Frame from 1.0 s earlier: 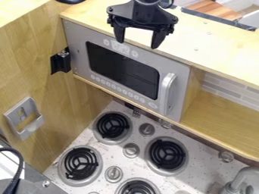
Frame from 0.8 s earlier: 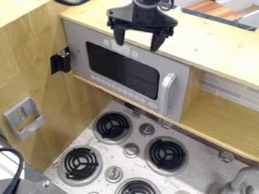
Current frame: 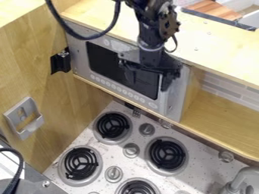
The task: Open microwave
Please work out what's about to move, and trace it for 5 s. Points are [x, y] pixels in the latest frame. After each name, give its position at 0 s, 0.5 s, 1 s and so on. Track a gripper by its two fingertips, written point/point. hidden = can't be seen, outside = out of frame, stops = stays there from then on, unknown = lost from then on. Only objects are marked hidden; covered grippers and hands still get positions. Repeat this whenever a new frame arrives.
gray microwave door: [125, 71] [125, 71] [125, 71] [125, 72] [124, 73] [117, 80] [111, 84] [113, 84] [113, 83] [113, 83] [110, 86]
black robot gripper: [132, 84]/[163, 91] [144, 93]/[175, 101] [151, 95]/[180, 104] [152, 94]/[174, 101] [152, 96]/[168, 101] [135, 109]/[150, 115] [119, 122]/[140, 128] [114, 110]/[142, 117] [120, 93]/[154, 101] [143, 72]/[178, 83] [146, 77]/[178, 87]

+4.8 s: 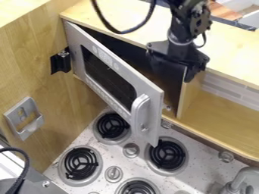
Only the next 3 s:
gray microwave door: [113, 83] [106, 89] [94, 95] [77, 102] [64, 106] [55, 109] [55, 109]
black robot gripper: [154, 72]/[187, 82] [134, 85]/[165, 93] [112, 91]/[143, 96] [85, 101]/[117, 104] [67, 102]/[100, 104] [54, 102]/[87, 103] [53, 100]/[87, 101]

